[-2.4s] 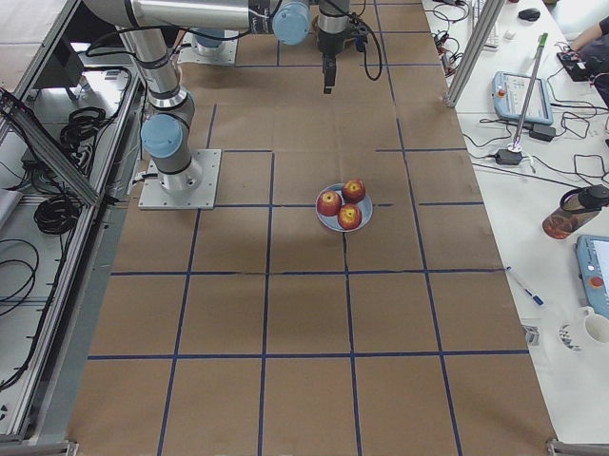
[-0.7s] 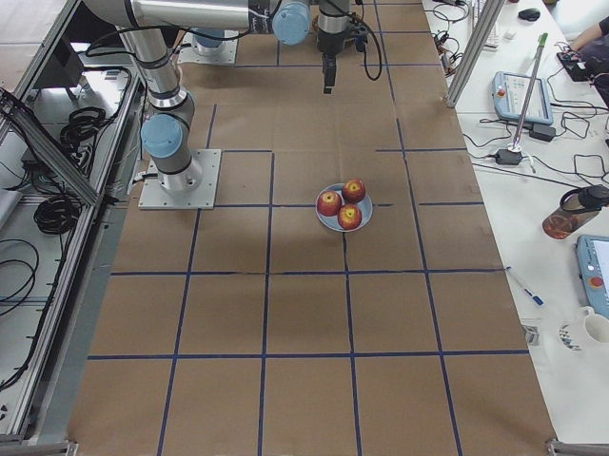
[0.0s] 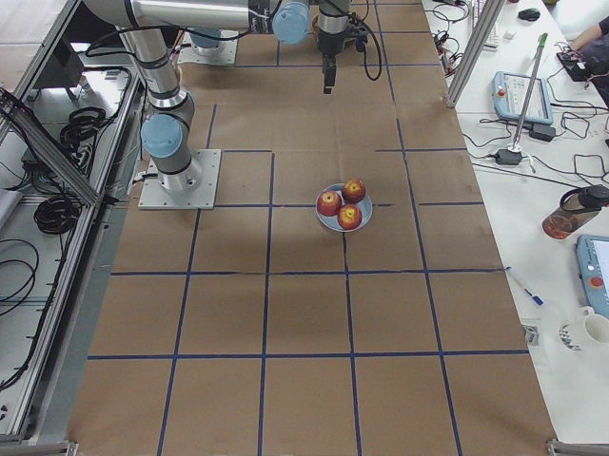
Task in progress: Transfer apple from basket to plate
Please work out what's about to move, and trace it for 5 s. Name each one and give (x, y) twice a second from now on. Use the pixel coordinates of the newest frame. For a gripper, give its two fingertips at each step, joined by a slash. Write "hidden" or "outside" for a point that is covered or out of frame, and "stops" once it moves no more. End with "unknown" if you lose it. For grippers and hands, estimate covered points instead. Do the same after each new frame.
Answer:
left gripper: (327, 93)/(327, 84) (327, 93)/(327, 84) (327, 93)/(327, 84) (327, 93)/(327, 84) (327, 93)/(327, 84) (327, 93)/(327, 84) (327, 93)/(327, 84) (329, 89)/(329, 79) (333, 82)/(332, 72) (336, 75)/(335, 65) (341, 85)/(340, 75)
right gripper: (335, 28)/(335, 20) (337, 51)/(336, 43) (340, 75)/(338, 66) (342, 98)/(340, 90) (343, 103)/(340, 94) (342, 100)/(340, 90) (340, 76)/(339, 67) outside outside outside outside

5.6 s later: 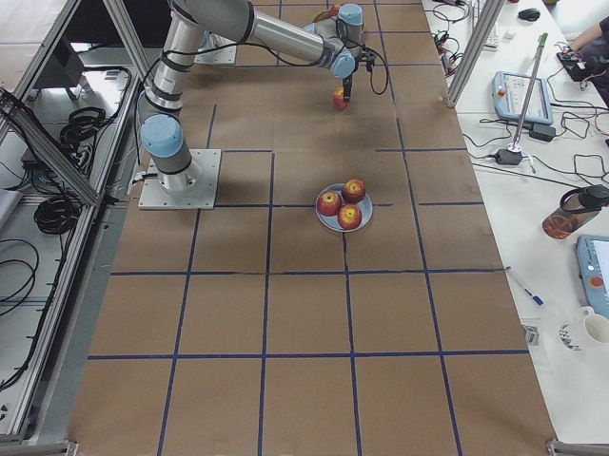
red-yellow apple: (342, 98) (342, 98) (346, 96) (351, 93) (356, 91) (355, 117) (353, 149) (351, 182) (349, 191) stops
left gripper: (346, 102)/(345, 91) (343, 107)/(342, 95) (347, 104)/(346, 93) (351, 101)/(350, 91) (356, 98)/(355, 88) (357, 125)/(354, 115) (356, 159)/(352, 148) (356, 193)/(350, 182) (357, 203)/(349, 190) (357, 191)/(354, 179) (358, 171)/(360, 162)

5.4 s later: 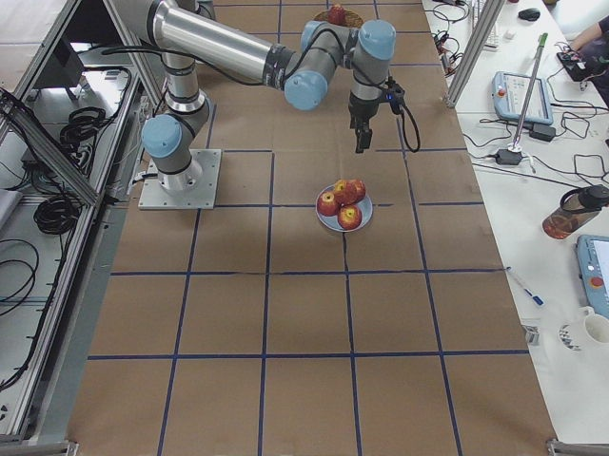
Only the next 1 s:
left gripper: (359, 153)/(366, 146) (346, 126)/(352, 118) (332, 99)/(337, 90)

